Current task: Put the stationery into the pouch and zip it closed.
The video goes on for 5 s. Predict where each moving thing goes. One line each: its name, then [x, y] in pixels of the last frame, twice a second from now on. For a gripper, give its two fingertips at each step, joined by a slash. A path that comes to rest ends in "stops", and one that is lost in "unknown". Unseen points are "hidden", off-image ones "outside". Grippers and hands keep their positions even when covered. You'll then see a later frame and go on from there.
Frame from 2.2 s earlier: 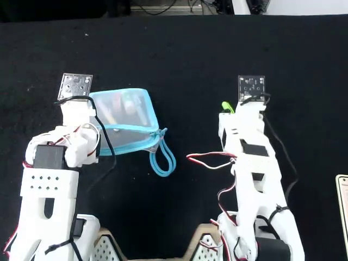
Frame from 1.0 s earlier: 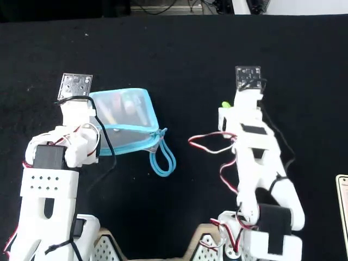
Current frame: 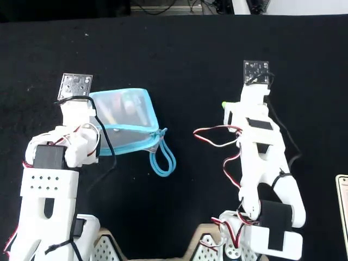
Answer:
green and black highlighter: [241, 131] [241, 131] [241, 131] [241, 131] [241, 131] [241, 131] hidden hidden hidden [231, 142] [230, 151]
right gripper: [232, 121]/[253, 120] [232, 123]/[252, 121] [231, 125]/[251, 122] [231, 127]/[250, 123] [229, 127]/[247, 122] [229, 126]/[241, 121] [227, 125]/[236, 122] [226, 124]/[235, 121] [226, 122]/[235, 121] [225, 123]/[234, 122] [222, 130]/[231, 128]

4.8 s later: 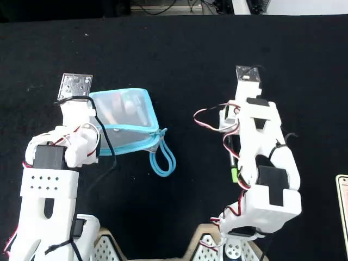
green and black highlighter: [231, 148] [229, 154] [229, 154] [227, 155] [224, 156] [228, 154] [232, 151] [222, 148] [208, 144] [167, 125] [142, 133]
right gripper: [224, 127]/[233, 126] [219, 134]/[227, 132] [219, 132]/[227, 130] [220, 131]/[228, 130] [221, 131]/[229, 130] [217, 133]/[226, 130] [216, 132]/[225, 128] [206, 126]/[215, 121] [194, 118]/[204, 114] [146, 109]/[159, 102] [123, 119]/[134, 109]

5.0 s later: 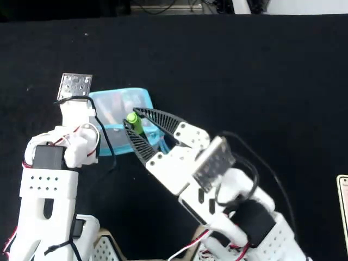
green and black highlighter: [142, 133] [142, 133] [183, 126] [216, 134] [223, 154] [221, 157] [222, 158] [222, 158] [222, 158] [221, 156] hidden
right gripper: [123, 119]/[134, 109] [124, 118]/[134, 107] [166, 104]/[178, 98] [204, 107]/[216, 105] [215, 127]/[225, 125] [212, 132]/[223, 129] [212, 135]/[227, 131] [212, 137]/[228, 133] [212, 137]/[228, 133] [212, 136]/[225, 133] [211, 132]/[221, 129]

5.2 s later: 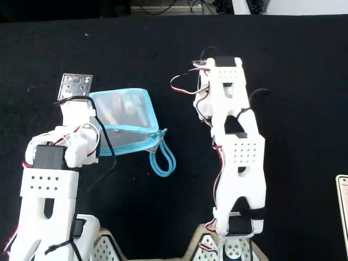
green and black highlighter: hidden [223, 152] [226, 143] [219, 128] [217, 147] [215, 164] [216, 166] [216, 166] [216, 165] [217, 143] [190, 127]
right gripper: [210, 130]/[220, 128] [213, 128]/[223, 126] [219, 115]/[230, 114] [219, 103]/[230, 104] [215, 119]/[225, 119] [211, 135]/[221, 134] [211, 137]/[222, 137] [211, 136]/[222, 136] [212, 135]/[222, 135] [216, 107]/[227, 107] [188, 88]/[201, 84]

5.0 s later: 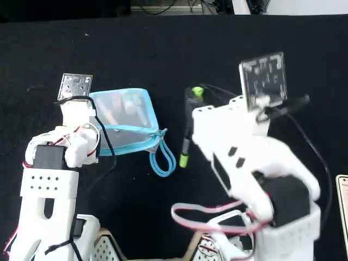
green and black highlighter: [190, 127] [173, 125] [156, 123] [145, 124] [143, 129] [127, 136] [115, 131] [111, 122] stops
right gripper: [188, 88]/[201, 84] [171, 89]/[183, 84] [153, 89]/[165, 84] [145, 99]/[155, 93] [150, 124]/[159, 115] [133, 144]/[141, 133] [123, 147]/[134, 132] [128, 147]/[144, 128] [153, 145]/[170, 125] [154, 147]/[172, 127] [154, 144]/[171, 124]

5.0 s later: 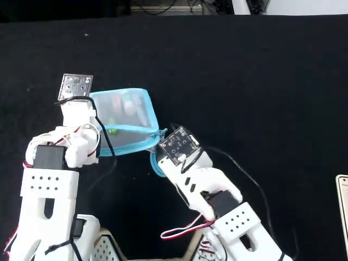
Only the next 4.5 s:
right gripper: [154, 144]/[171, 124] [152, 143]/[170, 119] [153, 142]/[161, 128] [162, 136]/[168, 127] [155, 143]/[160, 136] [155, 145]/[163, 133] [154, 147]/[166, 131] [154, 149]/[169, 130] [157, 154]/[172, 136] [153, 154]/[169, 135]

